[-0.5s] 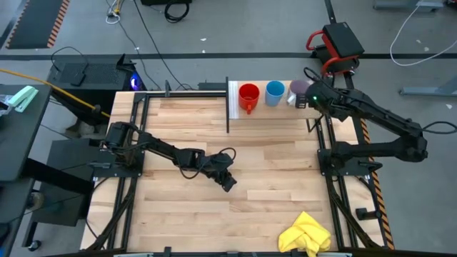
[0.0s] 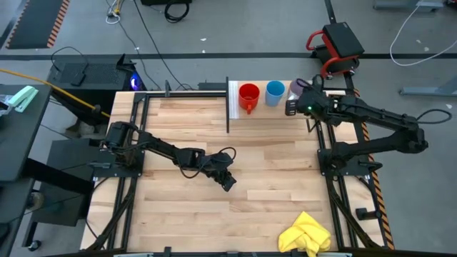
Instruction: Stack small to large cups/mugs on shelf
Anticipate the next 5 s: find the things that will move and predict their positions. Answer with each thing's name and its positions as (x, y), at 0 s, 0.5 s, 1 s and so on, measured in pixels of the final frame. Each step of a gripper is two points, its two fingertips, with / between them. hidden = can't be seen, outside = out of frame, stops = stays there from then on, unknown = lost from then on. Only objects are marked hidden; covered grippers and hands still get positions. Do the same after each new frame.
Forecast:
robot's left gripper: (236, 182)/(236, 182) (236, 181)/(236, 182) (236, 182)/(236, 183) (236, 182)/(236, 183) (236, 182)/(236, 183) (243, 181)/(244, 181) (248, 177)/(248, 177) (213, 160)/(213, 160) (191, 136)/(190, 137) (176, 143)/(175, 144) (162, 147)/(161, 148)
robot's right gripper: (296, 101)/(296, 101) (288, 97)/(288, 97) (287, 100)/(287, 100) (297, 104)/(297, 104) (283, 109)/(283, 109) (286, 132)/(286, 132) (297, 163)/(297, 162) (308, 151)/(308, 151) (332, 124)/(332, 123) (335, 135)/(335, 135) (328, 134)/(327, 134)

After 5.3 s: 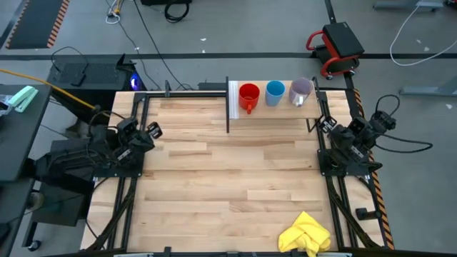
robot's left gripper: (155, 145)/(154, 146) (152, 143)/(150, 144) (164, 144)/(163, 144) (174, 148)/(173, 149) (174, 149)/(174, 150) (174, 149)/(174, 150) (175, 149)/(174, 150) (174, 149)/(174, 150) (173, 159)/(172, 159) stops
robot's right gripper: (330, 132)/(330, 132) (329, 134)/(328, 134) (310, 146)/(310, 145) (298, 152)/(298, 152) (294, 156)/(293, 156) stops

